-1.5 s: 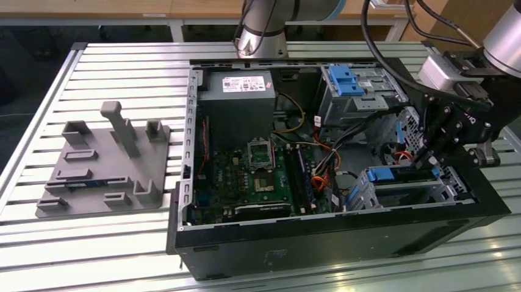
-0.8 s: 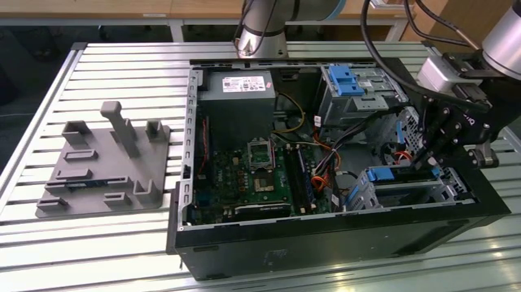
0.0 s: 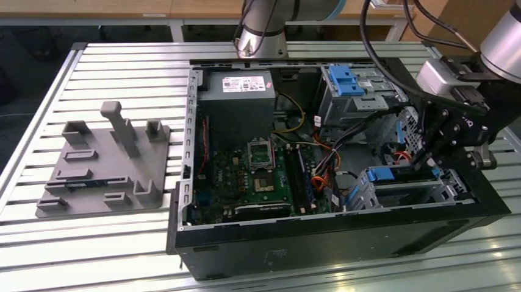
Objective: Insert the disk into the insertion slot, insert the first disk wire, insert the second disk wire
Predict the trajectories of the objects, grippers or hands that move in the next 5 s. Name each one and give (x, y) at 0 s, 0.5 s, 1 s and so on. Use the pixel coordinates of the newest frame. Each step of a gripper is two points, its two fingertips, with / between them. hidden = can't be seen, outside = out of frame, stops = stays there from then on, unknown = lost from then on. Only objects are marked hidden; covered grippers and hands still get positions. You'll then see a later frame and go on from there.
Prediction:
gripper: (417, 167)/(420, 171) (417, 169)/(419, 173) (416, 166)/(421, 174) (421, 157)/(428, 169) (429, 146)/(436, 158) (435, 132)/(443, 143) (436, 129)/(444, 140) stops

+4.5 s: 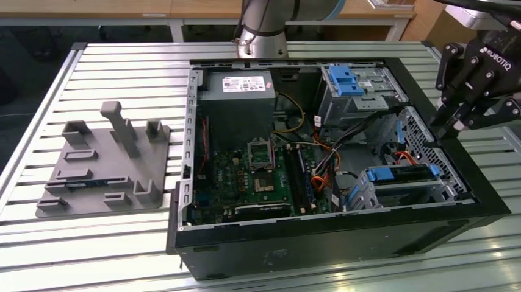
gripper: (435, 127)/(443, 138) (434, 127)/(443, 137) (435, 127)/(444, 136) (431, 123)/(441, 131) (421, 115)/(430, 122) (412, 109)/(420, 116) (409, 111)/(417, 117) (411, 115)/(420, 120) (400, 114)/(415, 122) (394, 115)/(408, 122) (386, 118)/(400, 126)

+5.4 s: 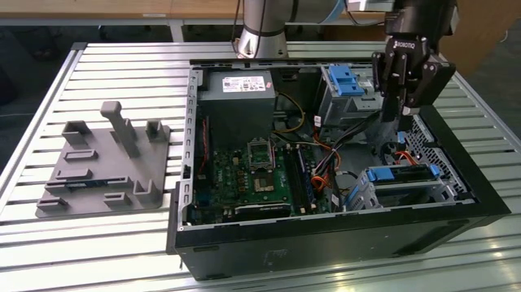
gripper: (386, 123)/(399, 131) (389, 131)/(399, 136) (393, 134)/(399, 138) (394, 139)/(399, 142) (395, 142)/(400, 145) stops

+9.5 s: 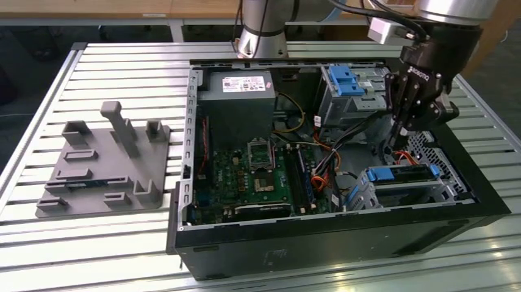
gripper: (393, 146)/(395, 148) (396, 148)/(398, 150) (398, 152)/(400, 154) (398, 153)/(400, 155) (396, 150)/(397, 152) (396, 149)/(398, 151) (397, 151)/(399, 153) (399, 154)/(400, 156) (401, 157)/(402, 160) (402, 161)/(404, 163) (403, 162)/(405, 165)

